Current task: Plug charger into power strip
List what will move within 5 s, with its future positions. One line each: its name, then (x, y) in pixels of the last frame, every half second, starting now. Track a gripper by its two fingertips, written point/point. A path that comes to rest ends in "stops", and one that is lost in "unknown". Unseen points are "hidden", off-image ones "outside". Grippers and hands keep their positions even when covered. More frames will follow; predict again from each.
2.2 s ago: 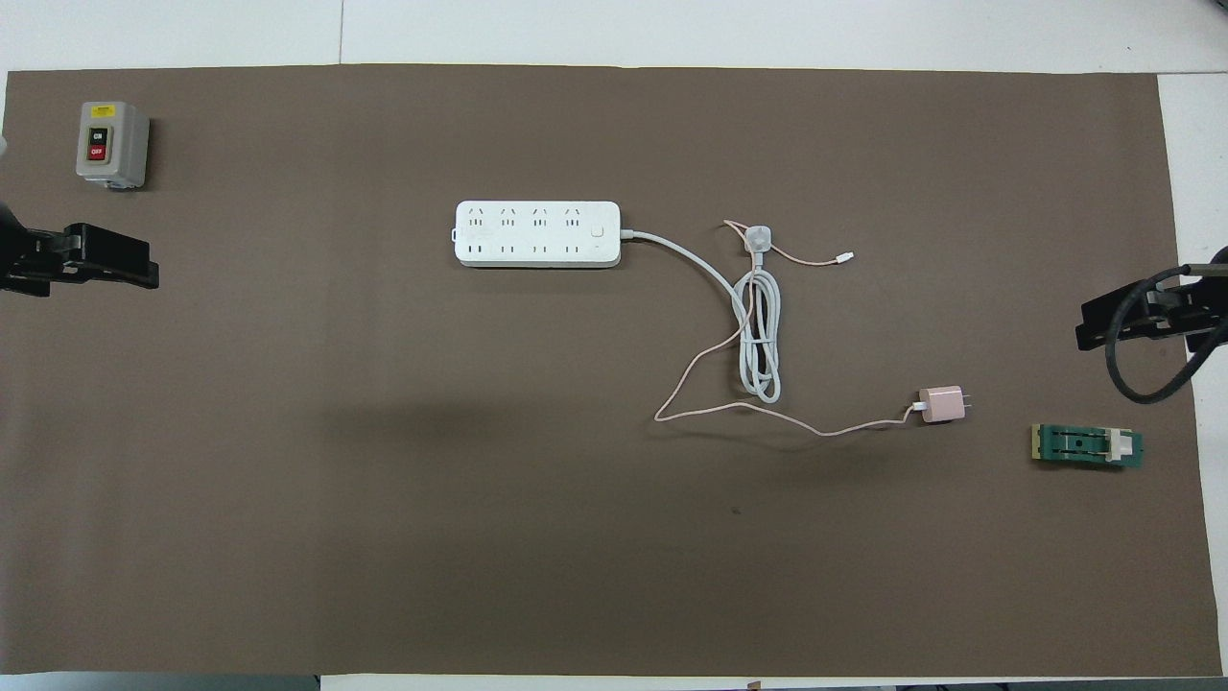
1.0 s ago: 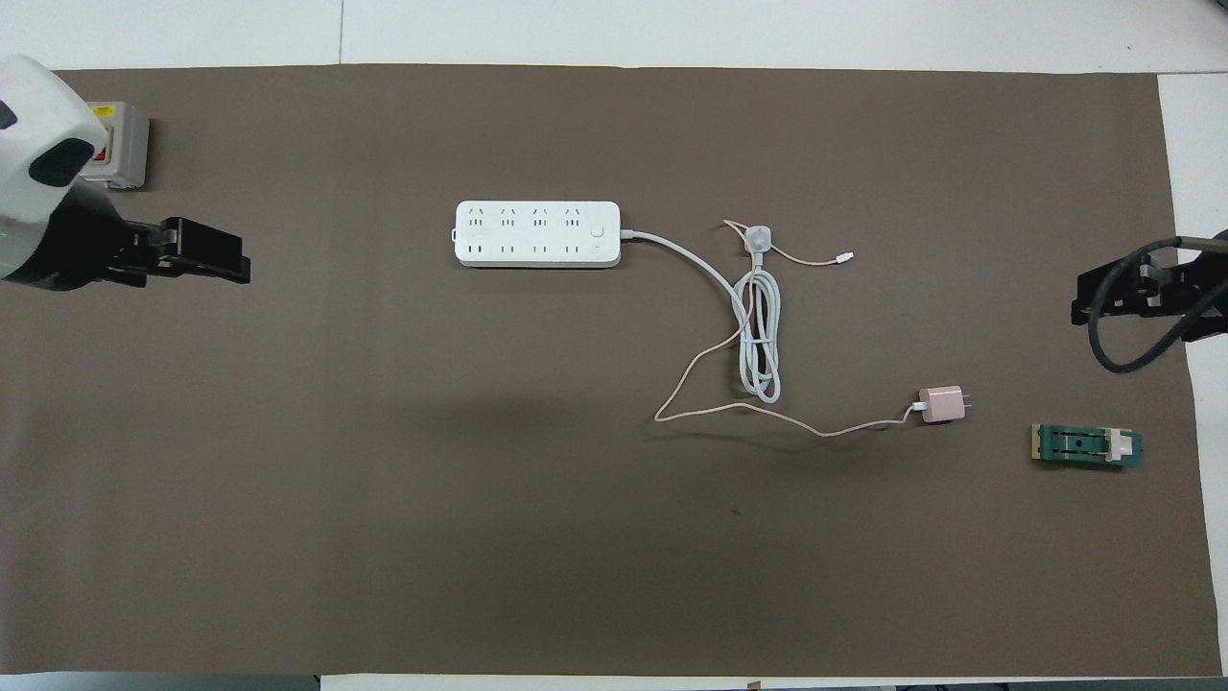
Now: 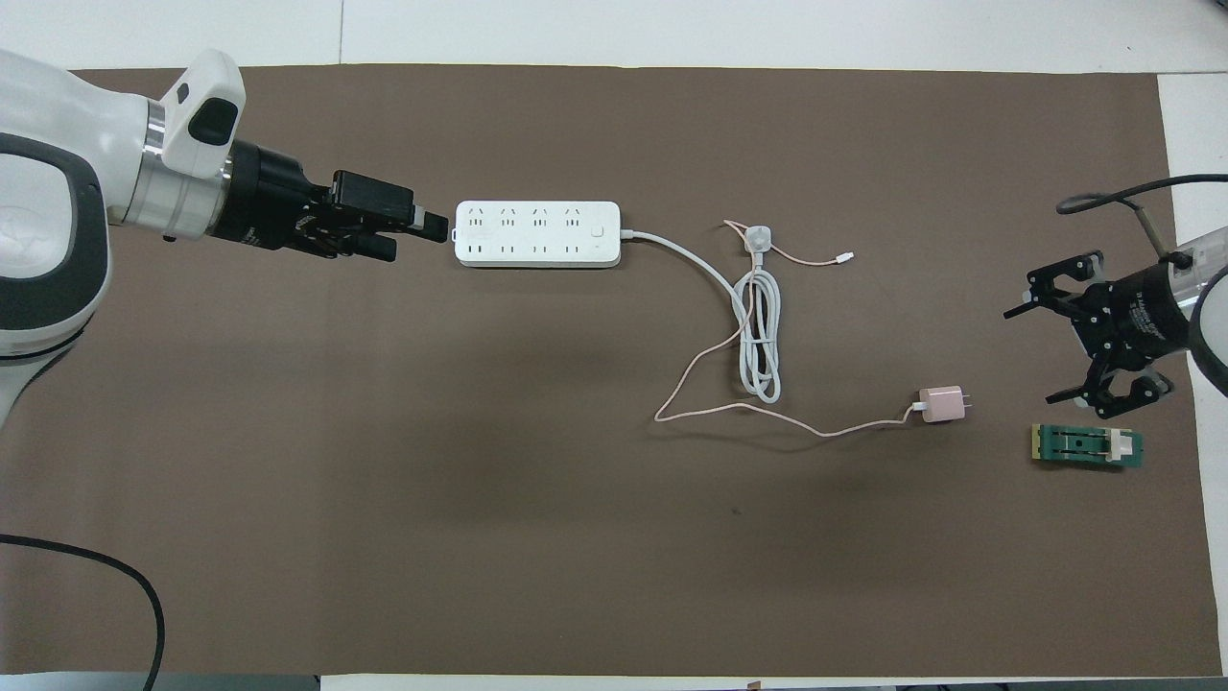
pink charger: (942, 403) (942, 403) (942, 403) (942, 403) (942, 403) (938, 400) (898, 354) (825, 301) (674, 269) (629, 249) (606, 267)
robot's left gripper: (450, 229)/(408, 249) (488, 272)/(480, 288) (511, 304)/(519, 323) (559, 300)/(567, 323) (580, 279)/(582, 297) (598, 273)/(599, 291) (598, 270)/(599, 287) (597, 268)/(598, 284) (595, 266)/(595, 283) stops
robot's right gripper: (1041, 396)/(1005, 319) (990, 409)/(967, 336) (978, 427)/(954, 358) (963, 438)/(940, 373) (960, 441)/(936, 378) (942, 414)/(932, 382) (890, 352)/(883, 316) (778, 311)/(777, 273) (676, 286)/(679, 248) (629, 270)/(631, 233) (613, 293)/(614, 257)

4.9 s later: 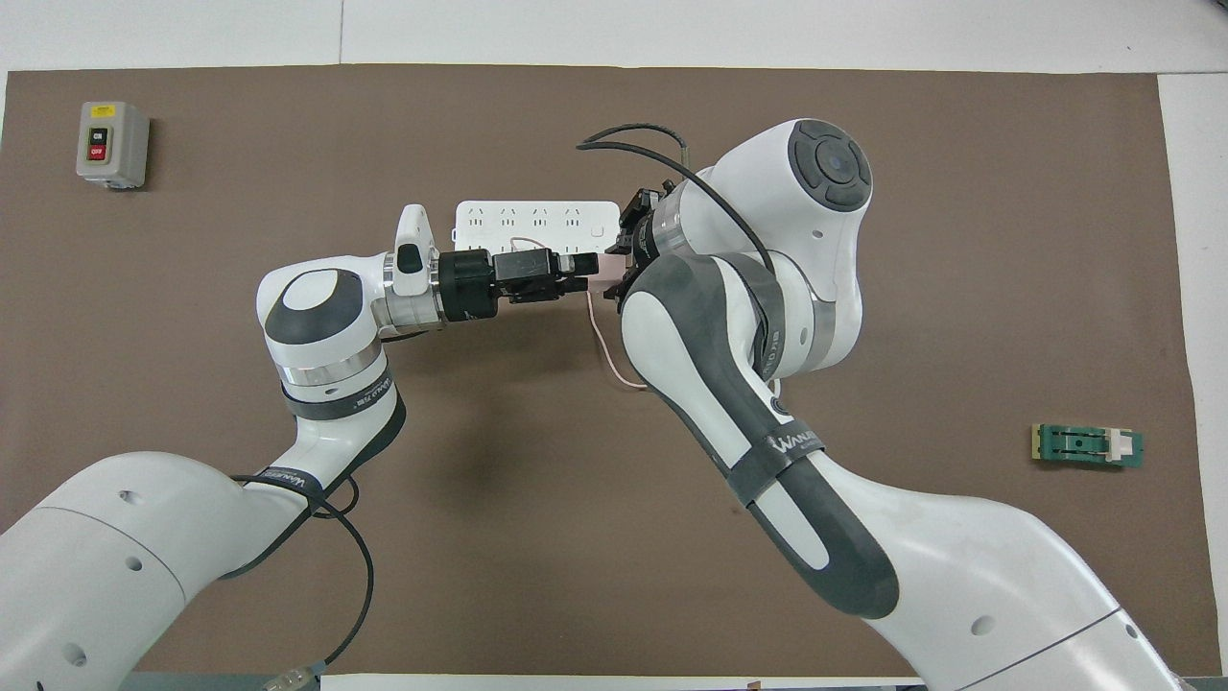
pink charger: (606, 267) (606, 270) (609, 271) (610, 271) (610, 271) (613, 270) (616, 269) (614, 270) (612, 271) (599, 257) (546, 243)
robot's left gripper: (595, 260)/(594, 276) (592, 259)/(591, 274) (593, 258)/(592, 273) (599, 262)/(600, 275) (594, 254)/(596, 268) (593, 248)/(595, 262) (596, 251)/(598, 265) (600, 253)/(602, 265) (609, 263)/(609, 268) (605, 256)/(605, 260) (543, 219)/(543, 226)
robot's right gripper: (612, 292)/(613, 256) (615, 296)/(615, 260) (617, 293)/(617, 257) (617, 293)/(617, 257) (617, 293)/(617, 257) (617, 293)/(617, 257) (622, 290)/(622, 254) (620, 292)/(621, 255) (619, 292)/(620, 256) (624, 298)/(625, 247) (686, 294)/(676, 219)

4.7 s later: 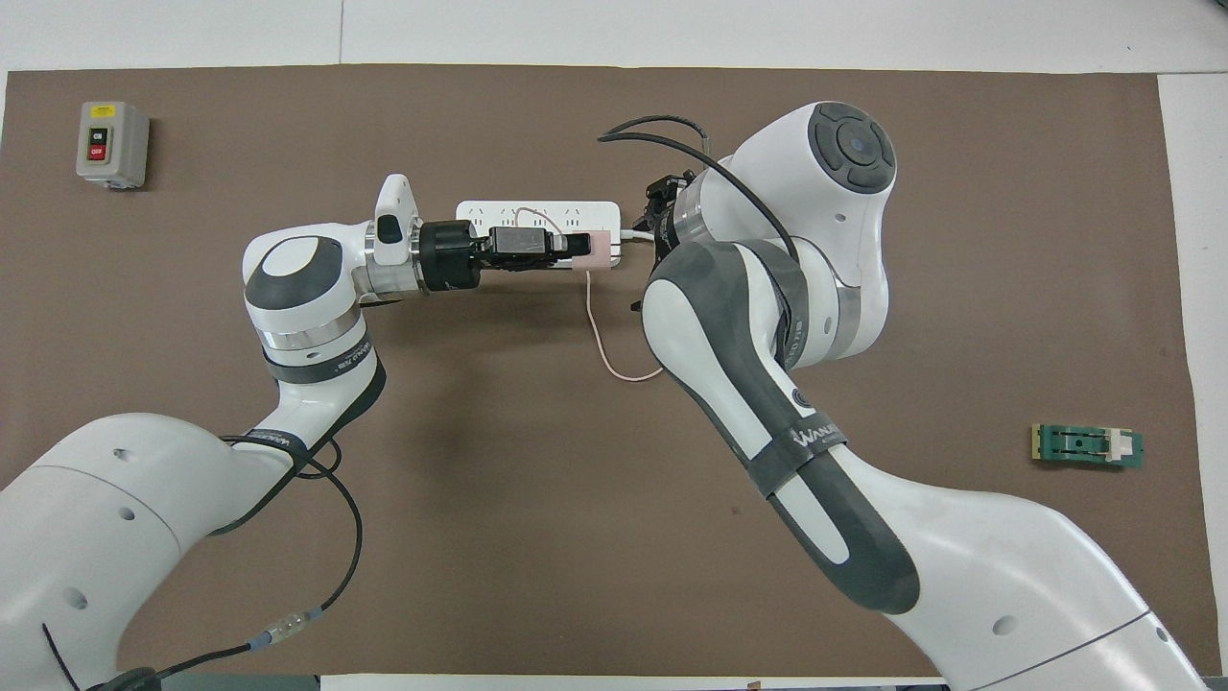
pink charger: (591, 248) (513, 240) (414, 247) (148, 322) (104, 332) (75, 346) (151, 323) (272, 292) (338, 275) (399, 240) (454, 235)
robot's left gripper: (588, 240)/(589, 245) (501, 217)/(499, 224) (329, 252)/(320, 263) (156, 306)/(139, 317) (87, 322)/(63, 333) (80, 334)/(50, 351) (143, 298)/(114, 321) (285, 279)/(266, 304) (349, 253)/(342, 280) (394, 224)/(391, 249) (451, 219)/(449, 243)
robot's right gripper: (637, 303)/(638, 230) (763, 290)/(737, 214) (945, 301)/(873, 245) (1051, 309)/(956, 273) (1108, 344)/(1005, 311) (1131, 345)/(1027, 310) (1149, 344)/(1045, 314) stops

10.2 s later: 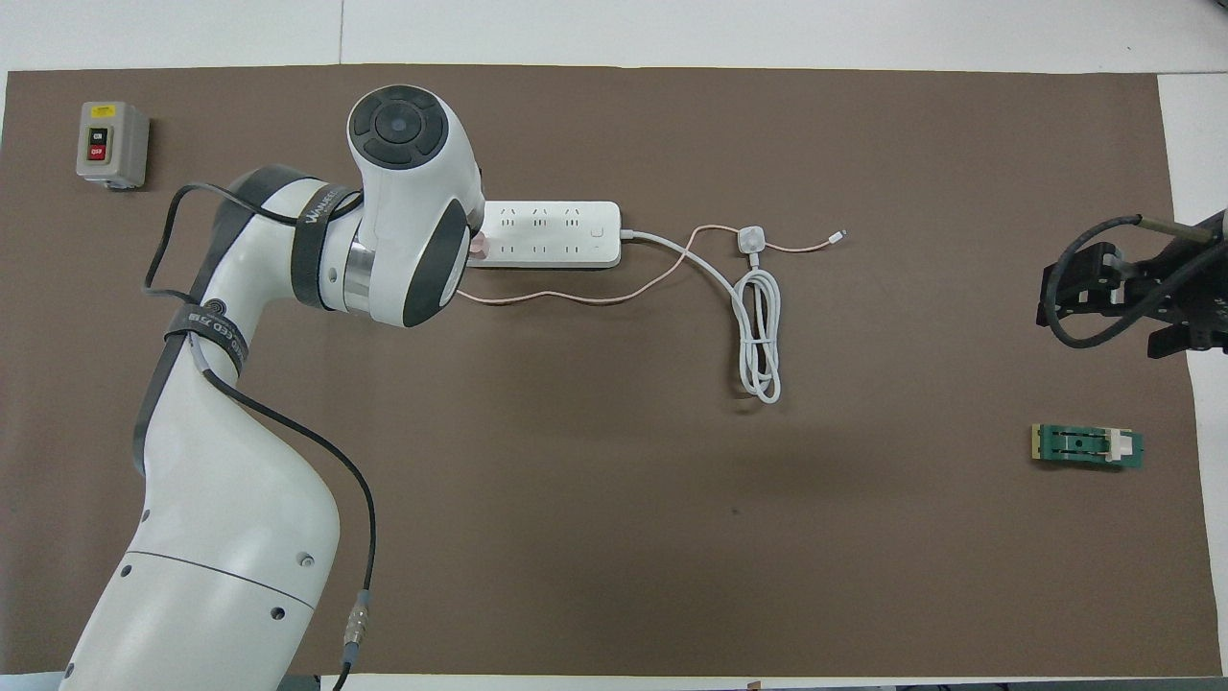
robot's left gripper: (468, 230)/(462, 252) (467, 231)/(463, 253) (468, 233)/(466, 255) (468, 233)/(465, 255) (471, 222)/(459, 278) (383, 187)/(352, 261) (216, 180)/(140, 235) (82, 188)/outside outside (73, 231)/outside (170, 280)/(68, 294)

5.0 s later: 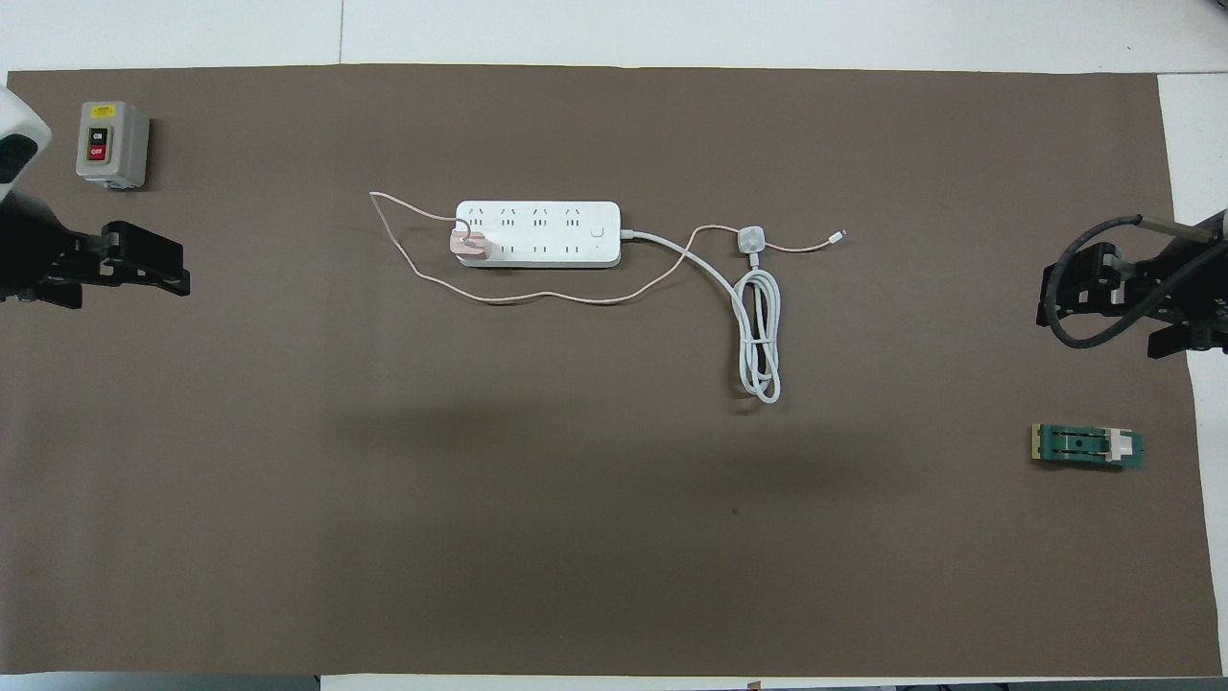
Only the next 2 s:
robot's left gripper: (178, 284)/(75, 297) (200, 305)/(98, 309) (199, 296)/(97, 299) (196, 300)/(94, 305) (193, 304)/(90, 309)

